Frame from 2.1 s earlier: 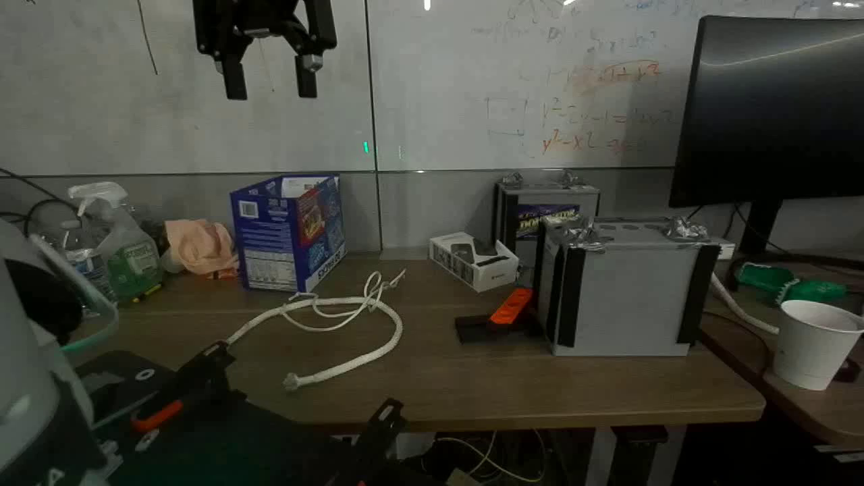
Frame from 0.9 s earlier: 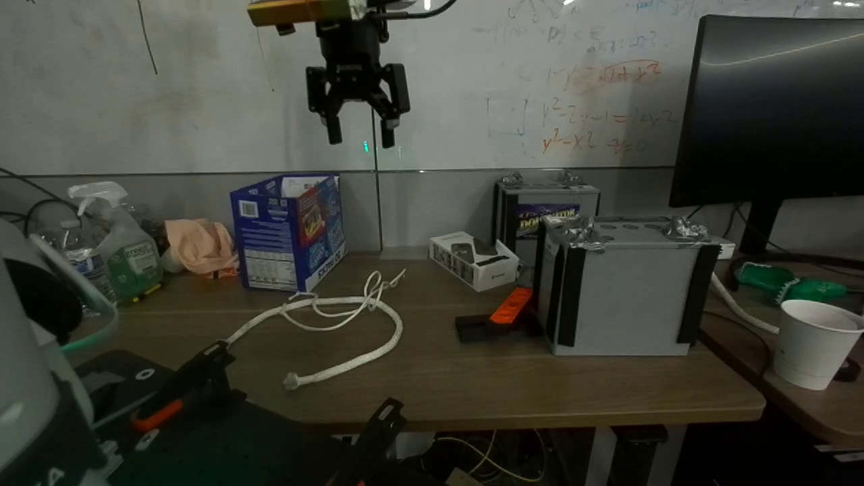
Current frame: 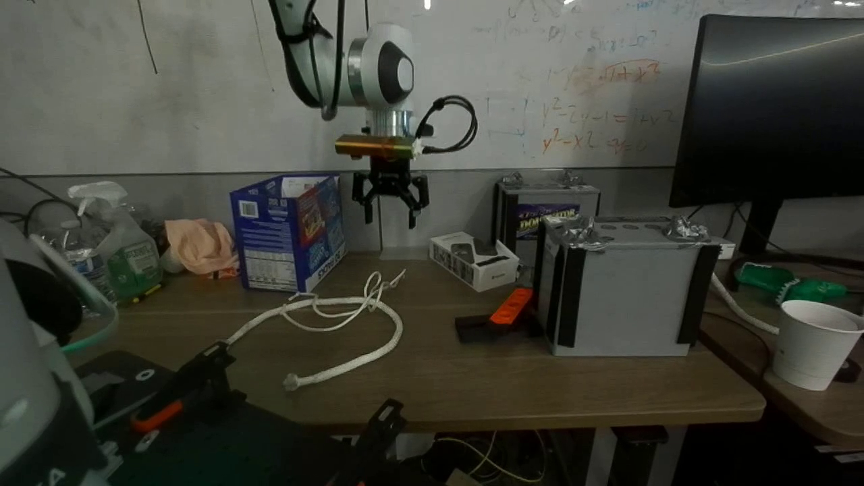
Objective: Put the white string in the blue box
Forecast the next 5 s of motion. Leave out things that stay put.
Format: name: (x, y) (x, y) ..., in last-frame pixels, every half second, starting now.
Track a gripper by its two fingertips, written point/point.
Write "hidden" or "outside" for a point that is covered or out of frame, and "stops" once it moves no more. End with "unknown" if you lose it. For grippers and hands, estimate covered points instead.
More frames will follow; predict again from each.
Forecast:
thin white string: (346, 301) (346, 301) (346, 301) (346, 301) (346, 301) (346, 301) (346, 301) (345, 301) (342, 302) (338, 301) (326, 289)
gripper: (411, 227)/(371, 223) (403, 268)/(364, 264) (394, 280)/(355, 276) (396, 286)/(359, 283) (397, 291)/(360, 289) (396, 288)/(360, 286) (399, 291)/(363, 289) (399, 291)/(365, 289) (389, 290)/(374, 290) (378, 290)/(376, 290) (357, 266)/(355, 266)

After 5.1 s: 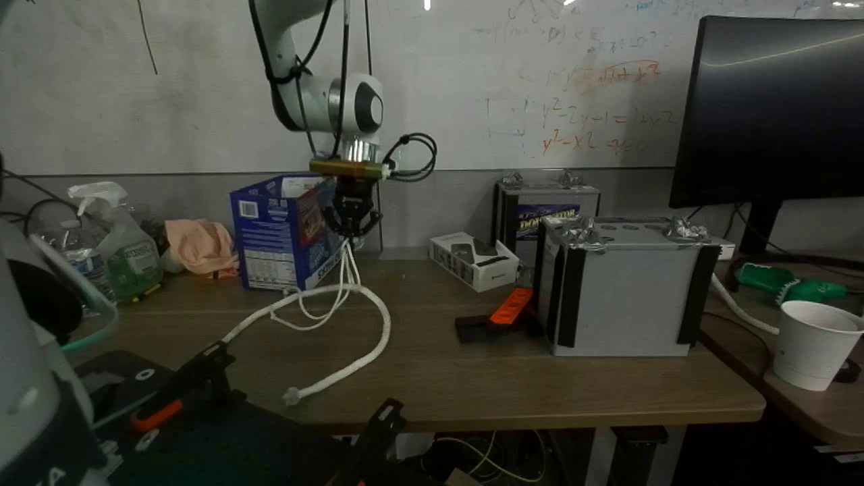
thin white string: (324, 288) (307, 216) (266, 148) (225, 99) (219, 76) (234, 73) (255, 77) (254, 81) (240, 86) stops
thick white rope: (317, 336) (312, 263) (283, 194) (254, 149) (243, 121) (254, 116) (272, 118) (273, 120) (263, 123) (255, 126) (254, 128)
gripper: (352, 255)/(349, 255) (313, 161)/(310, 160) (262, 73)/(259, 73) (227, 33)/(224, 33) (226, 7)/(223, 7) outside outside (273, 21)/(270, 21) (253, 22)/(250, 22) (232, 21)/(230, 21) (238, 21)/(236, 21)

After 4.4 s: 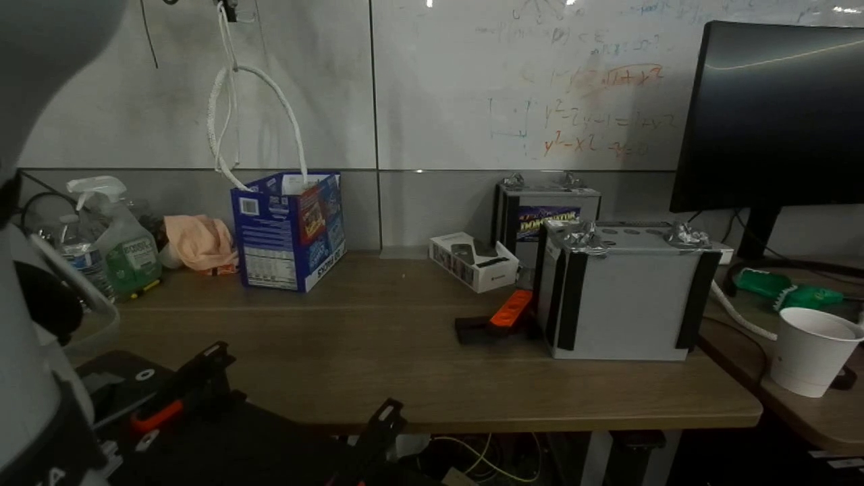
thin white string: (228, 90) (235, 91) (250, 98) (267, 113) (274, 127) (278, 139) (277, 148) hidden hidden hidden hidden
thick white rope: (255, 126) (254, 127) (265, 134) (280, 150) (282, 165) (284, 179) (284, 188) hidden hidden hidden hidden
gripper: (233, 21)/(230, 22) (235, 21)/(232, 21) (257, 28)/(254, 28) (276, 45)/(273, 45) (279, 62)/(276, 62) (279, 76)/(276, 76) (274, 87)/(271, 87) (277, 88)/(262, 87) (293, 81)/(253, 80) (328, 25)/(284, 29) (351, 18)/(307, 23)

